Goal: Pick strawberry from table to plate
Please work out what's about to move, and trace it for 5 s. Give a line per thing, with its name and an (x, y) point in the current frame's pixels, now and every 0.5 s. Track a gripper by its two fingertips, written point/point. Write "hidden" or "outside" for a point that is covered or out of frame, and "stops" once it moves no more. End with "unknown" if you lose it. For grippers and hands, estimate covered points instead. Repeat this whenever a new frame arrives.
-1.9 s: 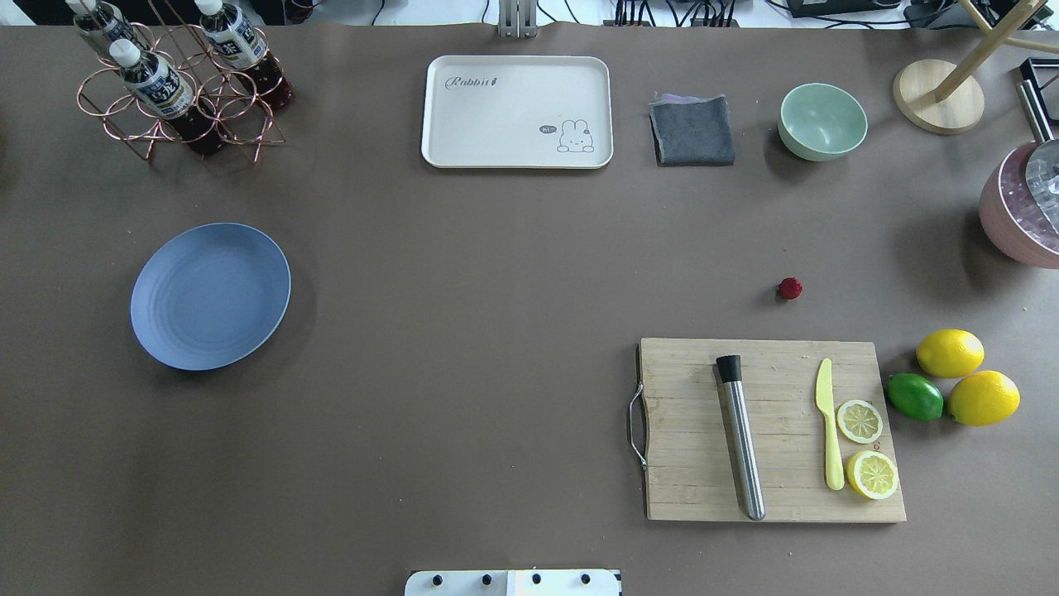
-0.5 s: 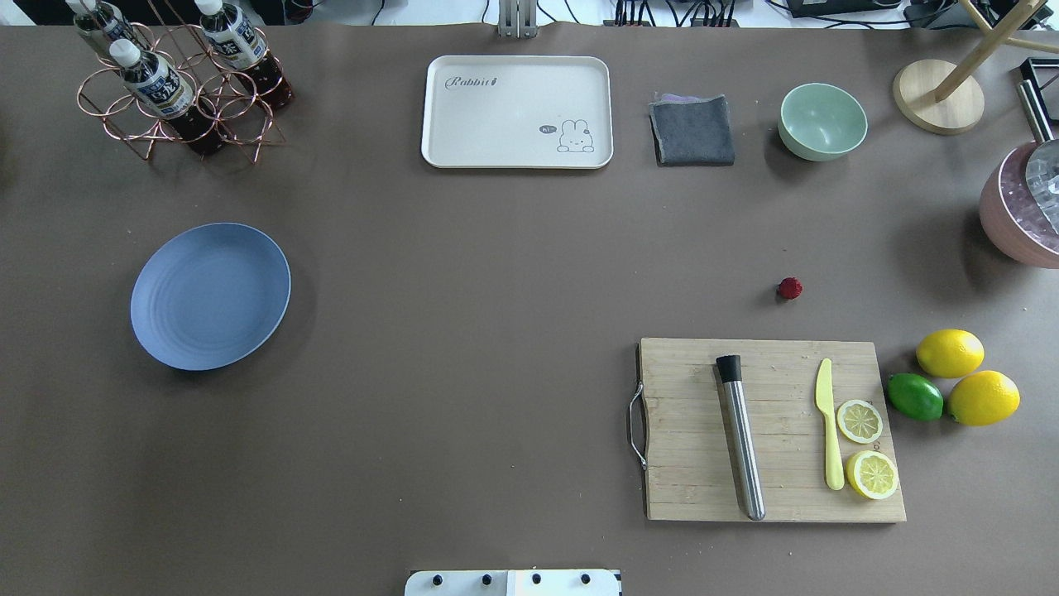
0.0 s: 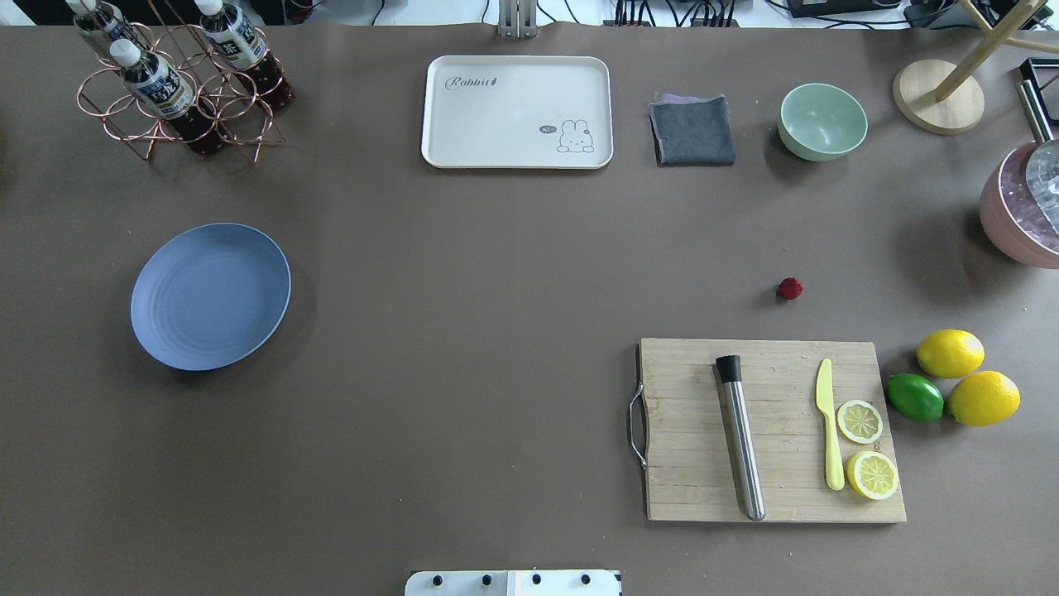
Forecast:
blue plate: (210, 296) (210, 296) (210, 296) (210, 296) (210, 296) (213, 296) (272, 257) (394, 247) (484, 270) (501, 278) (508, 283)
robot's left gripper: outside outside (35, 191)/(91, 192) (116, 248)/(165, 248) (133, 269)/(175, 268) (164, 269)/(170, 269) (201, 254)/(203, 253) (315, 249)/(317, 249) (417, 277)/(420, 277) (436, 288)/(439, 288) (425, 285)/(436, 283)
robot's right gripper: outside (1044, 154)/outside (936, 165)/(997, 158) (899, 176)/(961, 169) stops

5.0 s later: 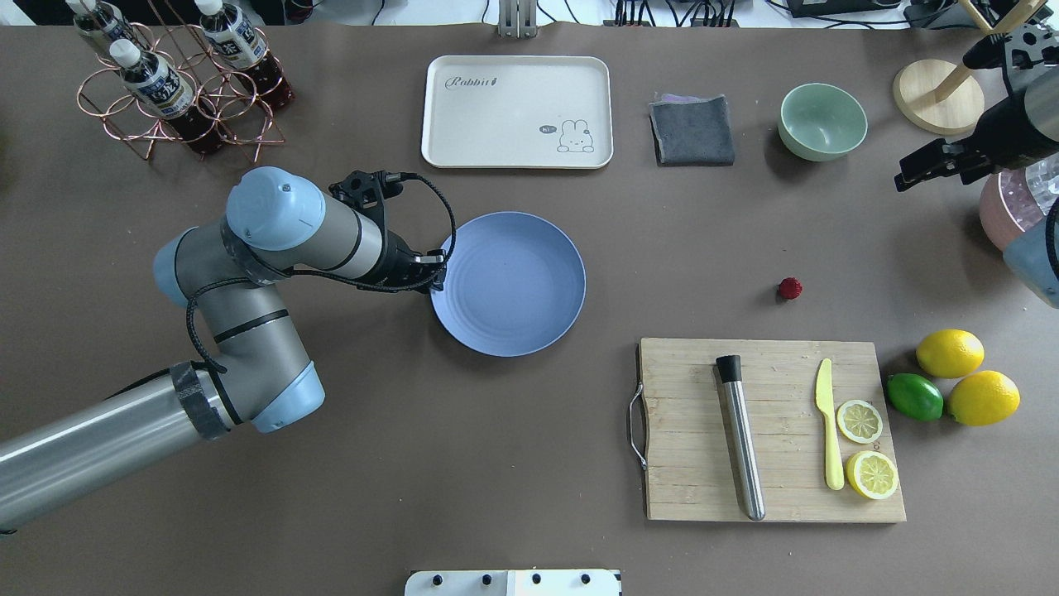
red strawberry: (789, 288) (789, 288) (789, 288) (789, 288) (789, 288) (789, 288) (777, 284) (696, 278) (599, 283) (536, 290) hidden
robot's left gripper: (424, 285)/(436, 283) (279, 234)/(332, 225) (53, 179)/(110, 178) outside outside outside outside outside stops
robot's right gripper: (898, 183)/(960, 176) (834, 194)/(897, 191) (767, 231)/(828, 231) (755, 267)/(815, 264) (762, 288)/(816, 284) (773, 292)/(801, 290) (769, 290)/(790, 288) (693, 272)/(715, 272) (563, 289)/(585, 292) (491, 301)/(513, 304) (490, 301)/(511, 304)

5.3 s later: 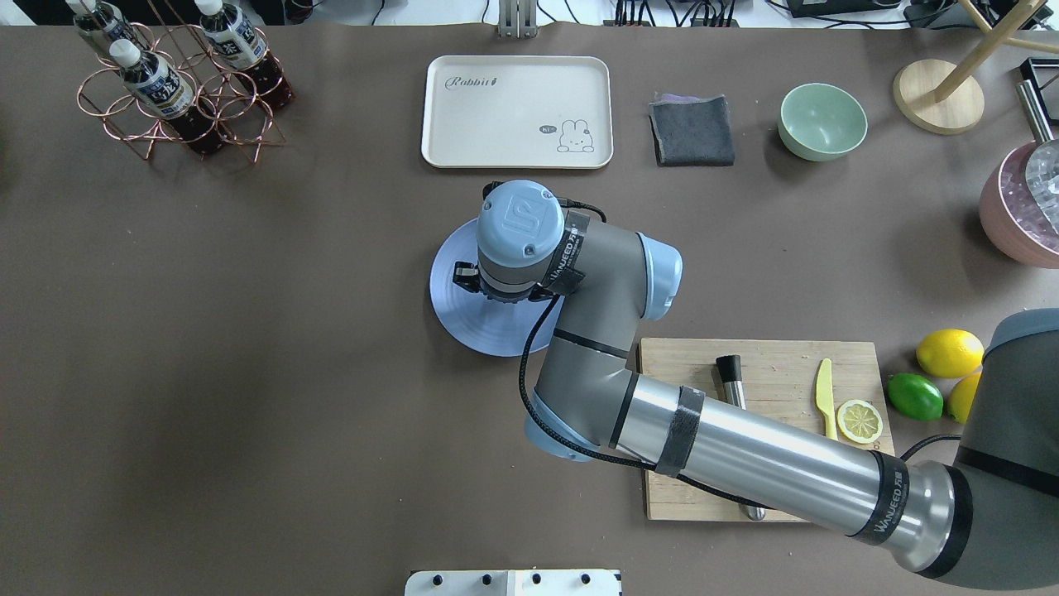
robot's right gripper: (493, 287)/(514, 290) (499, 285)/(519, 288) (498, 290)/(519, 293) (482, 269)/(536, 275) (554, 176)/(618, 183) (813, 113)/(888, 104) outside outside outside stops

